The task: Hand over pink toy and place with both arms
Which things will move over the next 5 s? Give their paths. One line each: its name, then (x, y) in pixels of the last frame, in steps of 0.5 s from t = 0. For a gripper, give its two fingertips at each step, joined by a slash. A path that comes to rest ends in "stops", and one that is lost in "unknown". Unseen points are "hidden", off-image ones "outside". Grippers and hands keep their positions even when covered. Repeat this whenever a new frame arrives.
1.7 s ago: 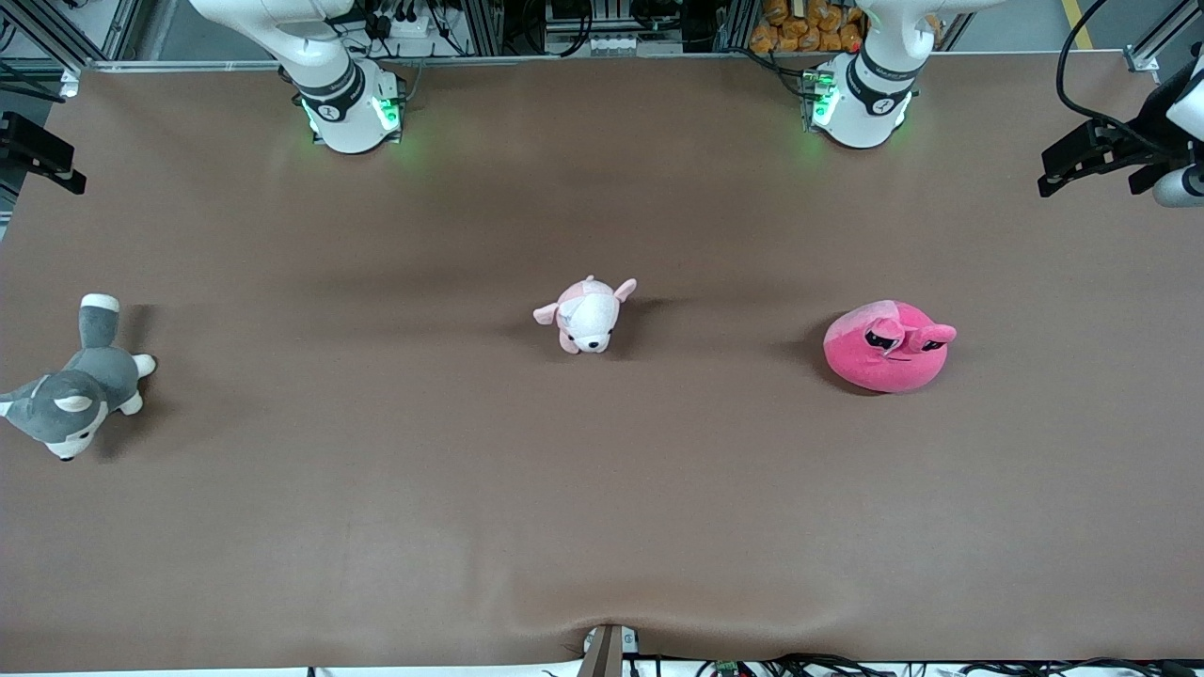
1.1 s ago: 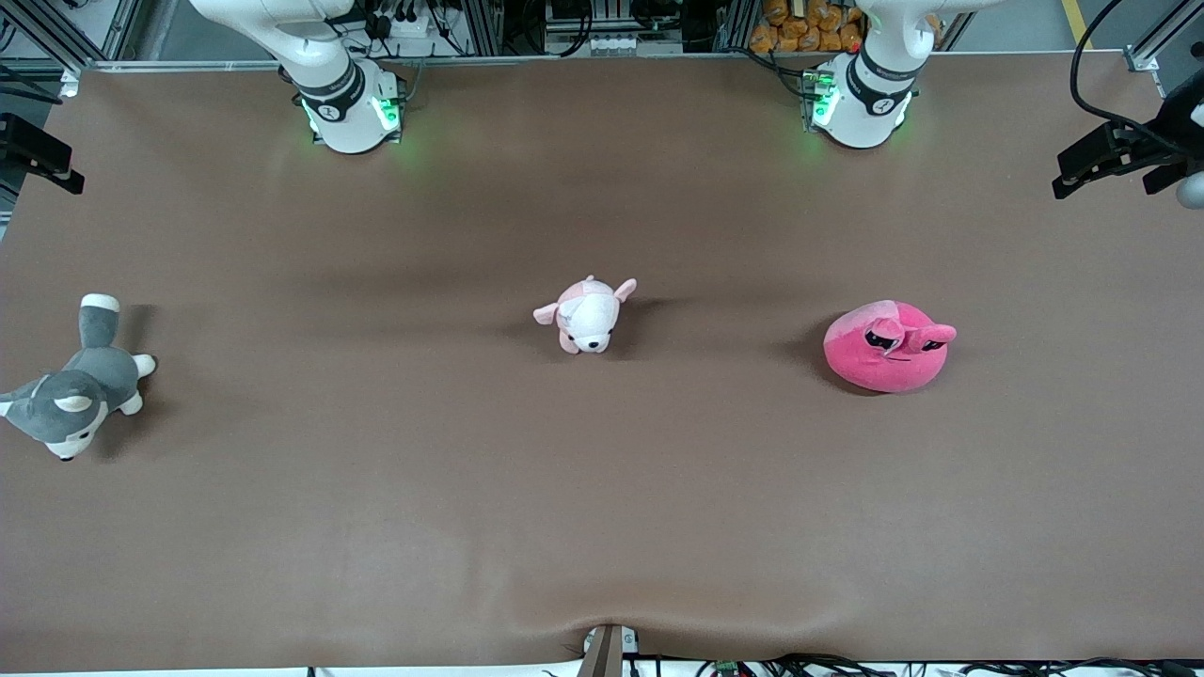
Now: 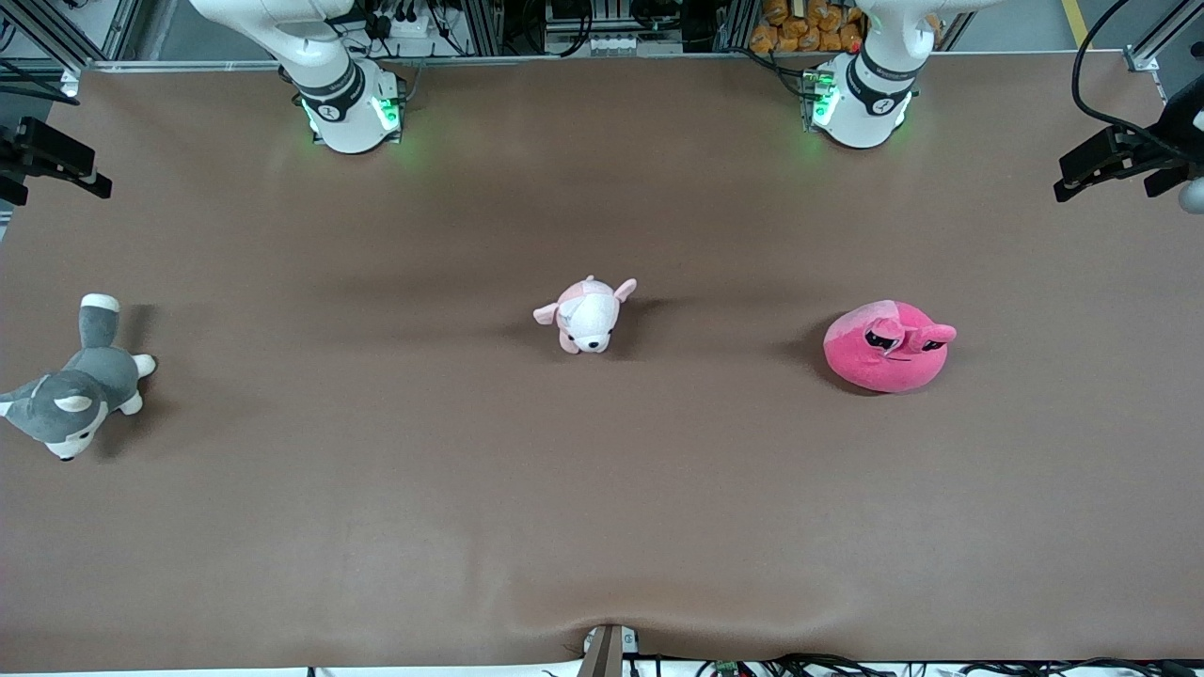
robot's left gripper: (1063, 199)/(1149, 191) (1060, 204)/(1144, 196) (1074, 218)/(1155, 208) (1072, 236)/(1147, 216) (1062, 263)/(1113, 215) (1032, 294)/(1065, 240) (997, 313)/(1015, 257) (964, 337)/(967, 280) (948, 349)/(947, 292) (936, 350)/(935, 301) (931, 337)/(931, 322)
robot's right gripper: (28, 197)/(107, 190) (28, 199)/(107, 193) (23, 199)/(101, 193) (23, 199)/(101, 193) (22, 198)/(100, 193) (18, 198)/(96, 193) (23, 205)/(101, 201) (19, 255)/(94, 254) (72, 250)/(135, 265) (125, 226)/(165, 262) (219, 184)/(252, 239)

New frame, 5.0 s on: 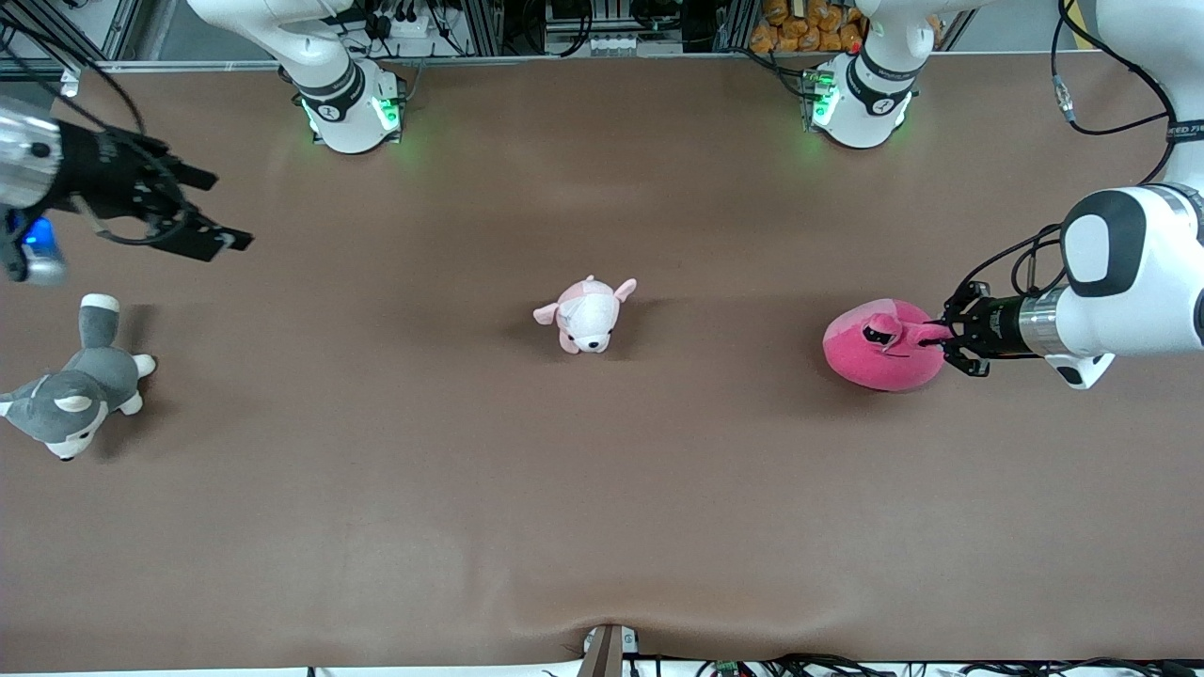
bright pink round plush toy: (884, 346) (841, 320) (797, 293) (718, 272) (628, 266) (599, 277) (594, 285) (542, 299) (421, 331) (300, 364) (288, 367)
robot's left gripper: (931, 338)/(931, 322) (935, 307)/(936, 300) (877, 277)/(877, 269) (744, 235)/(744, 227) (645, 220)/(644, 212) (606, 237)/(604, 229) (601, 239)/(599, 231) (613, 262)/(600, 218) (730, 303)/(714, 229) (882, 316)/(888, 245) (993, 307)/(1021, 245)
robot's right gripper: (217, 184)/(250, 240) (286, 173)/(318, 233) (366, 182)/(387, 248) (524, 215)/(523, 282) (565, 221)/(556, 287) (561, 221)/(552, 279) (554, 249)/(551, 267) (519, 276)/(516, 286) (356, 299)/(354, 310) (239, 351)/(239, 360) (247, 349)/(248, 356)

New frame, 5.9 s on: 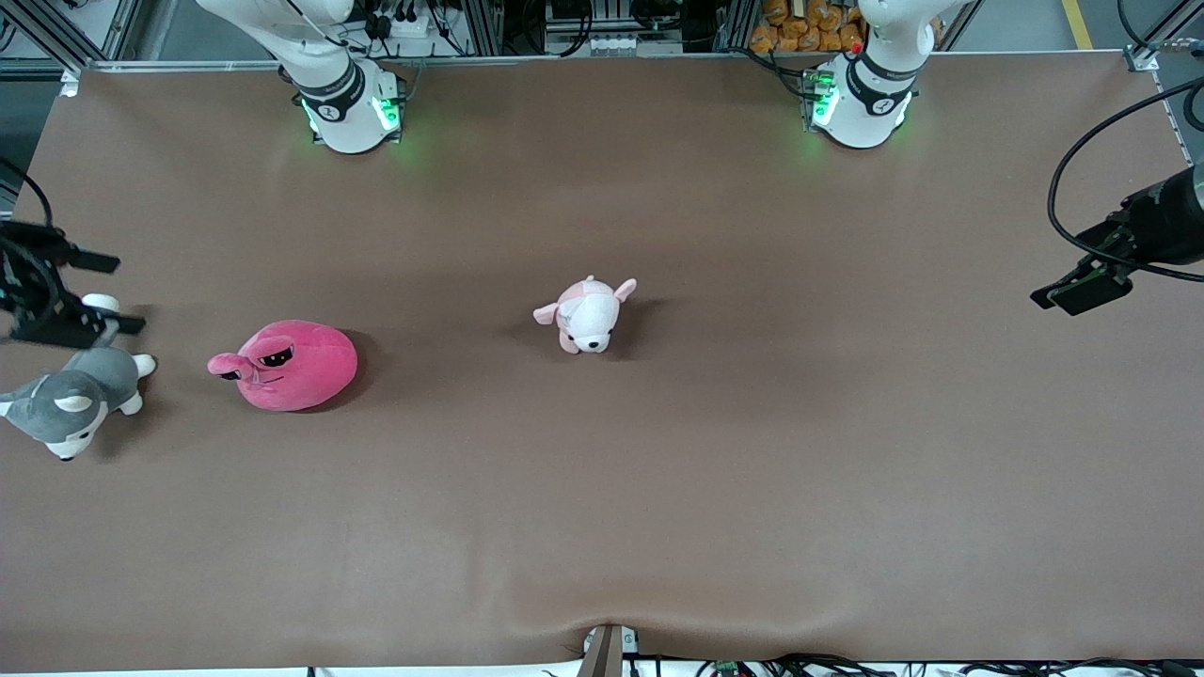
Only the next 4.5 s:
robot's left gripper: (1045, 298)/(1085, 243) (1057, 297)/(1104, 245) (1071, 272)/(1134, 229) (1085, 230)/(1164, 203) (1042, 183)/(1119, 164) (1049, 185)/(1128, 168) (1058, 186)/(1138, 167) (1065, 177)/(1149, 161) (1060, 169)/(1144, 154) (1060, 168)/(1143, 153)
robot's right gripper: (118, 267)/(141, 324) (50, 194)/(114, 219) (25, 210)/(107, 209) (62, 195)/(145, 192) (10, 190)/(96, 182) stops

